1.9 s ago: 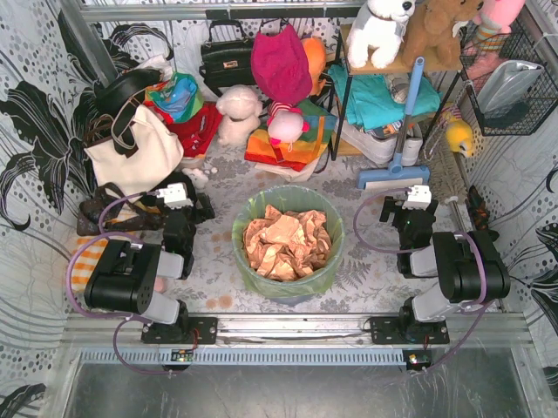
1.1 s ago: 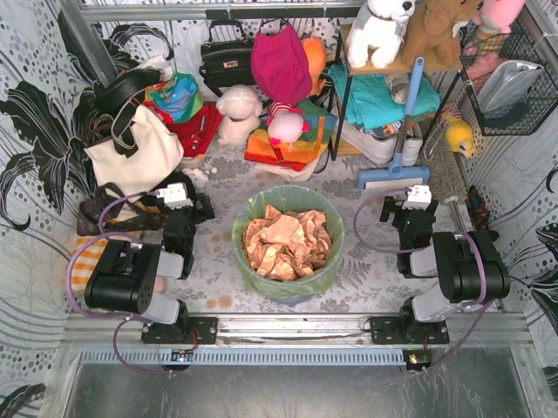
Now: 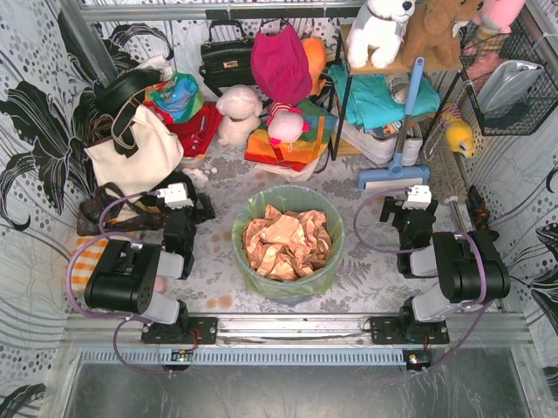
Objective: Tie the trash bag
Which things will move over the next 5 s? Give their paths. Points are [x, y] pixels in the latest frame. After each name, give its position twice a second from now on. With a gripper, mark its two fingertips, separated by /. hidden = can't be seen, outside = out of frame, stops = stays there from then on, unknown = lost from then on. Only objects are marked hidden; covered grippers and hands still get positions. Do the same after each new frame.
robot's left gripper: [176, 196]/[204, 192] [176, 196]/[204, 192] [175, 196]/[203, 192] [161, 182]/[188, 169] [186, 232]/[209, 216] [211, 250]/[233, 237] [224, 260]/[245, 252] [227, 267]/[245, 261] [232, 267]/[243, 264] [238, 270]/[248, 267] [240, 271]/[249, 269]
robot's right gripper: [389, 200]/[419, 202] [389, 200]/[419, 202] [391, 200]/[420, 202] [398, 169]/[429, 173] [376, 200]/[402, 208] [365, 227]/[387, 236] [359, 239]/[377, 248] [357, 239]/[374, 247] [356, 241]/[370, 251] [353, 245]/[363, 255] [351, 249]/[359, 257]

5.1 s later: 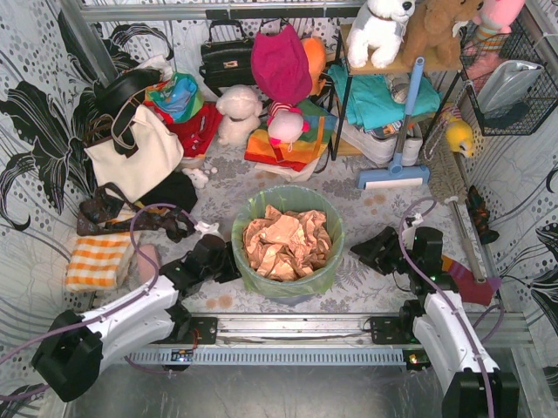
robot's right gripper: [351, 249]/[358, 257] [336, 260]/[344, 266] [327, 259]/[333, 264] [327, 259]/[327, 259] [327, 255]/[327, 255] [328, 256]/[328, 256] [329, 257]/[329, 257] [327, 255]/[331, 260] [325, 255]/[328, 259] [324, 259]/[327, 262] [324, 260]/[324, 260]

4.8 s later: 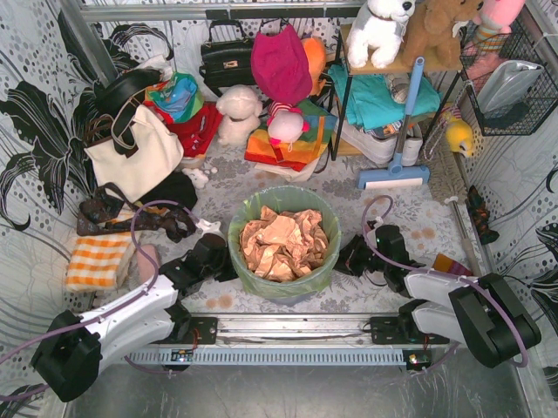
green trash bag: [283, 242] [283, 241] [284, 241] [283, 238] [286, 236] stops
robot's left gripper: [242, 269]/[246, 269] [237, 263]/[237, 263] [233, 249]/[233, 249] [224, 239]/[224, 239] [228, 231]/[228, 231] [233, 223]/[233, 223] [226, 224]/[226, 224] [228, 220]/[228, 220] [229, 225]/[229, 225] [232, 231]/[232, 231] [228, 234]/[228, 234]
robot's right gripper: [324, 262]/[324, 262] [327, 253]/[327, 253] [337, 246]/[337, 246] [341, 225]/[341, 225] [350, 223]/[350, 223] [351, 228]/[351, 228] [359, 222]/[359, 222] [359, 212]/[359, 212] [346, 232]/[355, 238] [339, 244]/[345, 249] [346, 239]/[346, 239]

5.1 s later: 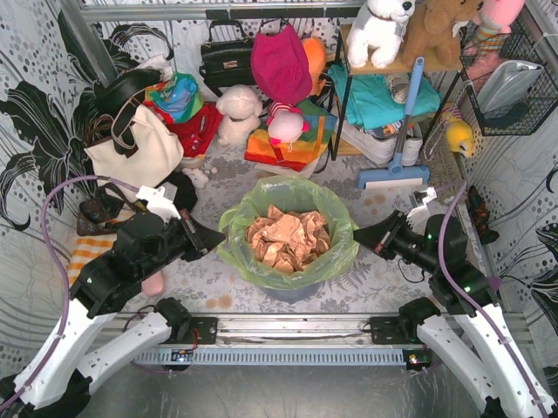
green trash bag: [289, 233] [289, 235] [291, 235] [295, 228] [294, 214] [297, 219] stops
blue trash bin: [289, 241] [290, 244] [293, 246] [295, 240] [294, 228] stops
crumpled brown paper: [288, 239] [288, 243] [291, 244] [294, 237] [292, 222] stops
robot's left gripper: [224, 236]/[224, 236] [223, 232]/[223, 232] [222, 229]/[222, 229] [242, 218]/[242, 218] [260, 195]/[260, 195] [239, 219]/[239, 219] [242, 230]/[242, 230] [237, 229]/[237, 229] [225, 244]/[240, 240] [234, 261]/[247, 255] [243, 258]/[252, 253]
robot's right gripper: [349, 234]/[349, 234] [351, 225]/[351, 225] [358, 222]/[358, 222] [346, 205]/[346, 205] [337, 194]/[337, 194] [356, 212]/[356, 212] [358, 227]/[358, 227] [352, 231]/[360, 237] [342, 242]/[349, 249] stops

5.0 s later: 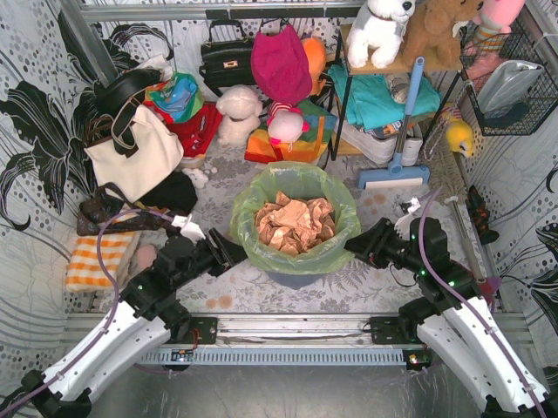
green trash bag: [296, 220] [296, 220] [298, 219] [296, 226] [297, 227] [297, 227] [297, 227] [298, 228] [297, 231] [297, 238] [301, 227]
blue trash bin: [296, 227] [296, 227] [296, 228] [296, 235] [296, 235] [296, 235] [296, 235] [296, 235] [296, 238] [295, 246] [297, 247]
crumpled brown paper: [295, 223] [295, 223] [295, 223] [295, 231] [295, 231] [295, 231] [295, 231] [295, 231] [294, 235] [294, 243] [298, 233]
robot's left gripper: [243, 258]/[252, 253] [243, 254]/[243, 254] [245, 262]/[245, 262] [249, 259]/[249, 259] [233, 264]/[243, 265] [242, 272]/[255, 267] [244, 275]/[257, 271] [250, 279]/[250, 279] [259, 290]/[259, 290] [257, 287]/[257, 287] [260, 242]/[260, 242]
robot's right gripper: [341, 245]/[346, 249] [346, 250]/[346, 250] [353, 233]/[353, 233] [350, 220]/[350, 220] [352, 227]/[352, 227] [351, 228]/[351, 228] [350, 228]/[350, 228] [350, 228]/[350, 228] [350, 228]/[350, 228] [352, 225]/[352, 225] [349, 209]/[349, 209]

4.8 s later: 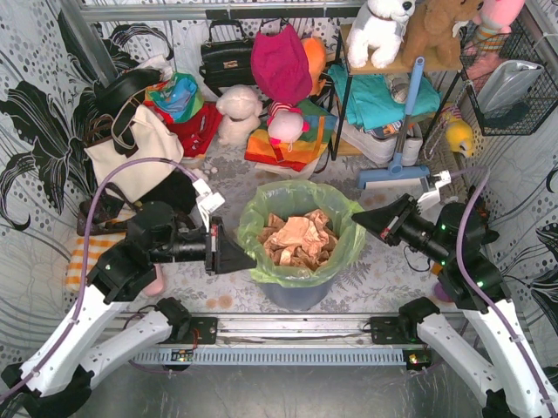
green trash bag: [301, 233] [300, 218] [293, 221] [291, 228] [298, 225] stops
blue trash bin: [298, 249] [296, 244] [292, 238] [292, 235] [299, 232] stops
crumpled brown paper: [298, 239] [297, 224] [289, 227] [289, 233] [299, 229] stops
robot's left gripper: [258, 265]/[258, 265] [256, 221]/[256, 221] [243, 234]/[243, 234] [243, 253]/[243, 253] [250, 248]/[250, 248] [247, 258]/[247, 258] stops
robot's right gripper: [352, 215]/[352, 215] [348, 201]/[348, 201] [352, 216]/[352, 216] [352, 237]/[352, 237] [351, 233]/[354, 237] [363, 241]/[370, 250] [377, 243]/[378, 253] [374, 239]/[372, 248] [385, 227]/[381, 237] [394, 218]/[393, 229] [369, 226]/[375, 235]

